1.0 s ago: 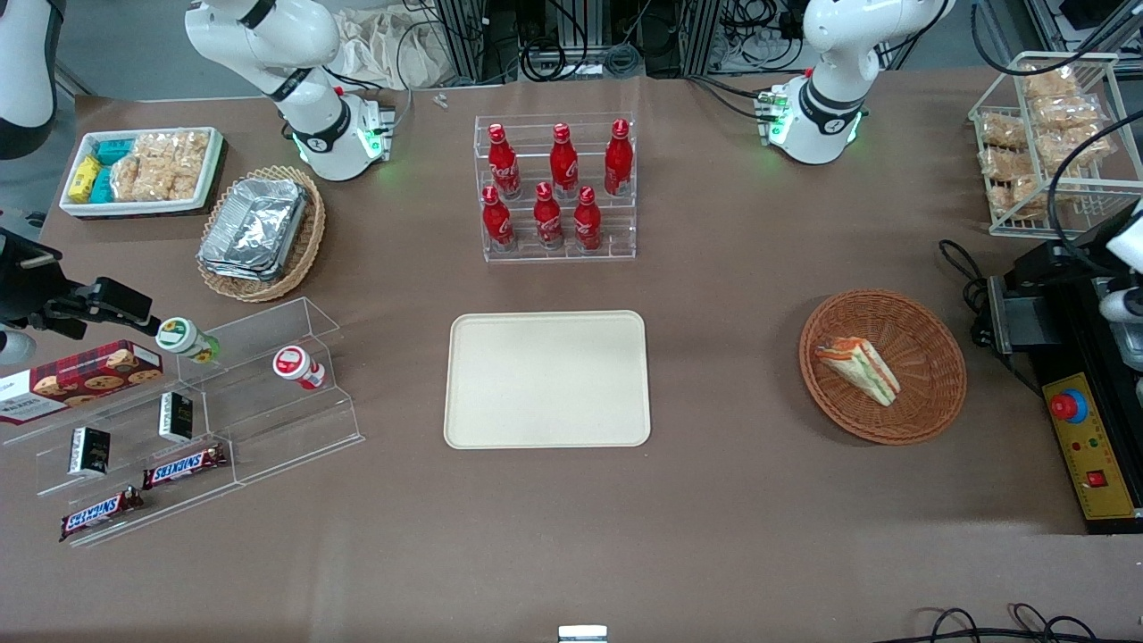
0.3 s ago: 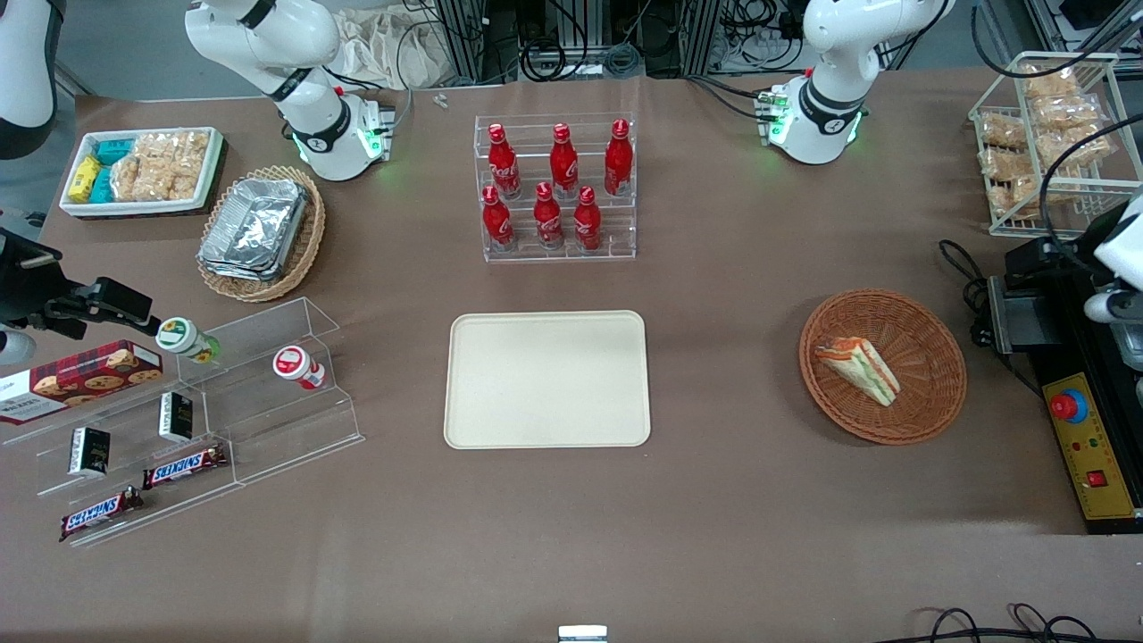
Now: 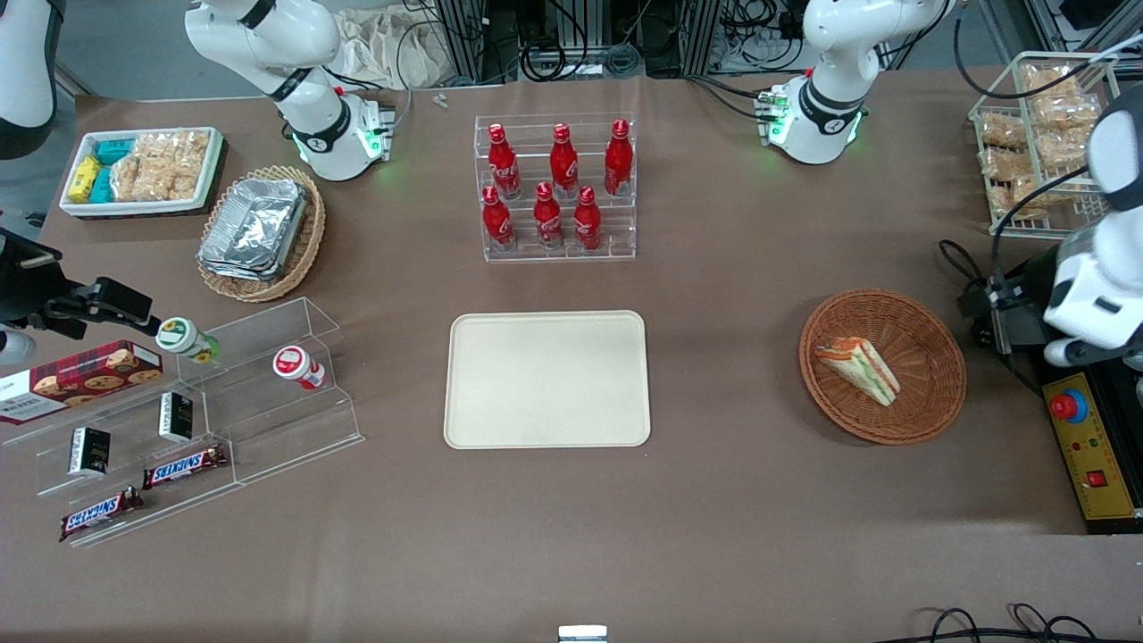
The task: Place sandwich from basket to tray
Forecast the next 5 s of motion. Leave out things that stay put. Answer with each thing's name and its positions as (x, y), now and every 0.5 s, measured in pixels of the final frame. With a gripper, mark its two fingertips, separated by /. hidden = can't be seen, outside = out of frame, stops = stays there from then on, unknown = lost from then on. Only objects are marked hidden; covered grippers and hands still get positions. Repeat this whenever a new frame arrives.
wrapped triangular sandwich: (859, 368) (859, 368) (859, 368) (859, 368) (854, 364) (840, 352) (826, 340) (779, 326) (683, 338) (632, 360) hidden
gripper: (965, 309)/(1028, 294) (904, 363)/(938, 324) (868, 379)/(895, 340) (854, 383)/(877, 347) (859, 379)/(870, 360) (883, 366)/(891, 353) (873, 344)/(880, 336) (777, 322)/(786, 318) (664, 313)/(673, 313) (626, 346)/(634, 346) (614, 356)/(626, 356)

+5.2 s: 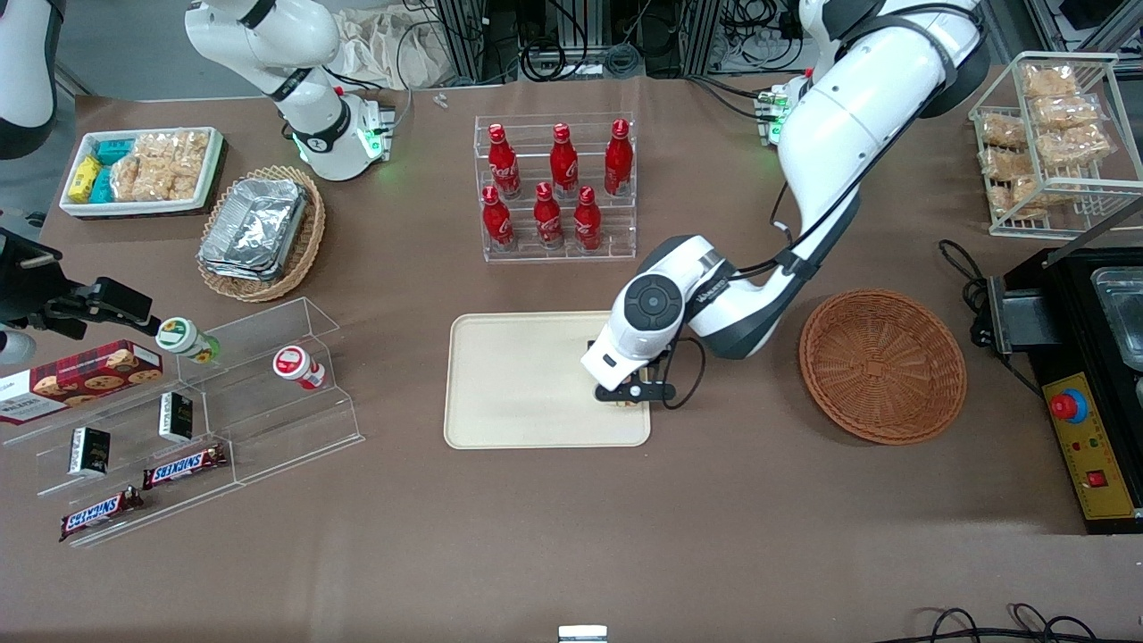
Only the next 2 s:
gripper: (611, 361)/(635, 361) (700, 351)/(758, 347) (802, 312)/(870, 308) (863, 320)/(933, 315) (923, 310)/(996, 311)

